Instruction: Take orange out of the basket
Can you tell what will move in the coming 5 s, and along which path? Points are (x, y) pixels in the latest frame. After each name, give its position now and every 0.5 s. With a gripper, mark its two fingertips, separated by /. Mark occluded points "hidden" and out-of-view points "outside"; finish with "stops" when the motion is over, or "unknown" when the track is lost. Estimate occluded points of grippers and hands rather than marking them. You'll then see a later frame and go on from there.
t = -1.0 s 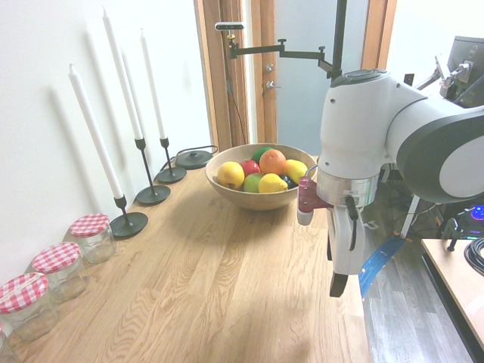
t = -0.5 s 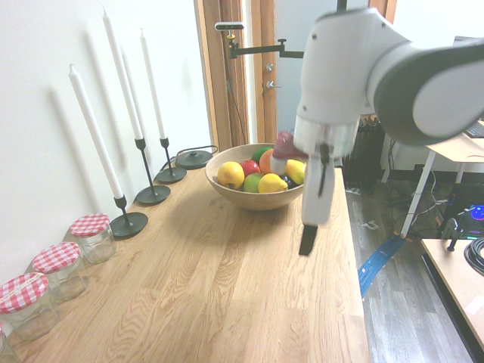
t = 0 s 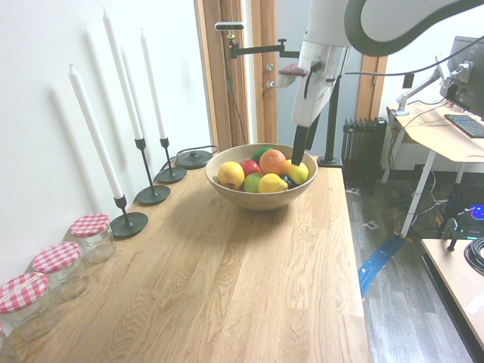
orange: (272, 163) (272, 163) (272, 163) (269, 164) (266, 164) (265, 163) (269, 165) (265, 161) (252, 151) (239, 142) (224, 190)
dark green lime: (262, 157) (262, 157) (262, 157) (259, 156) stops
gripper: (305, 149)/(295, 164) (301, 139)/(290, 149) (287, 143)/(275, 152) (283, 152)/(272, 161) (271, 157)/(260, 166) (265, 159)/(255, 169) (265, 160)/(255, 169) (269, 161)/(260, 170) (270, 143)/(263, 149) (237, 128)/(229, 136) (212, 187)/(204, 202)

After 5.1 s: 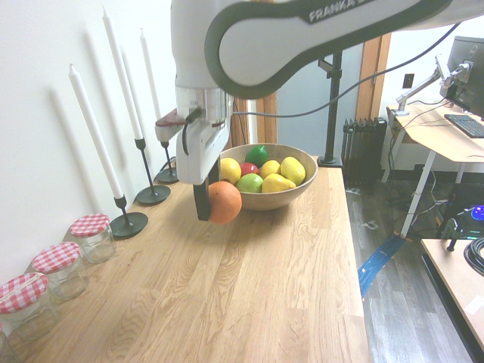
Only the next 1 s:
orange: (221, 202) (223, 229) (224, 249)
gripper: (213, 195)/(205, 211) (217, 223)/(210, 239) (217, 239)/(209, 257)

